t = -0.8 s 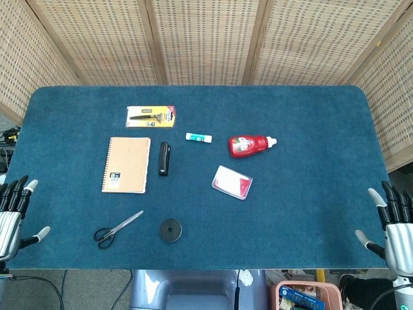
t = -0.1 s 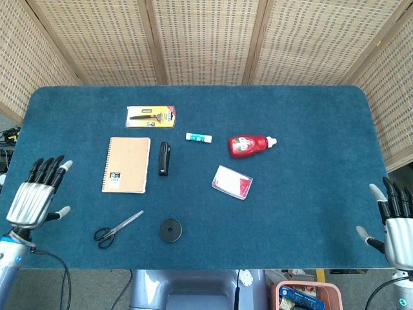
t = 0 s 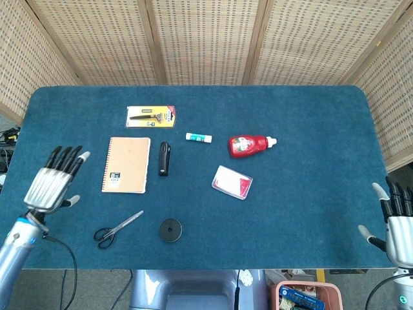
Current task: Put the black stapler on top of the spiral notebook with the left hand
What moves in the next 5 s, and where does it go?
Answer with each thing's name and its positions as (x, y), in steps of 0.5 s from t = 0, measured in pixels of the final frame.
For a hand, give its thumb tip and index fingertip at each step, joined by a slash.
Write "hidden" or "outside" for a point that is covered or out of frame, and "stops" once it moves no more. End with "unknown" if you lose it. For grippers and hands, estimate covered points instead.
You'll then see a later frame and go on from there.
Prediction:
black stapler: (165, 159) (165, 159) (165, 159) (165, 159) (163, 156) (145, 158) (119, 165) (121, 165) (126, 167) stops
left robot hand: (79, 196)/(89, 152) (135, 151)/(151, 135) (164, 166)/(186, 154) (170, 168)/(182, 166) (169, 165)/(179, 164) (149, 168)/(161, 166) (120, 175)/(133, 172) (121, 176)/(140, 169) (118, 176)/(145, 160) (94, 189)/(106, 154) (71, 210)/(63, 162)
right robot hand: (359, 226)/(374, 183) (377, 221)/(399, 179) (382, 219)/(406, 178) (383, 219)/(406, 178) (383, 220)/(406, 178) (379, 221)/(401, 179) (373, 223)/(392, 180) (371, 223)/(390, 181) (371, 224)/(391, 181) (369, 226)/(388, 184) (367, 228)/(383, 185)

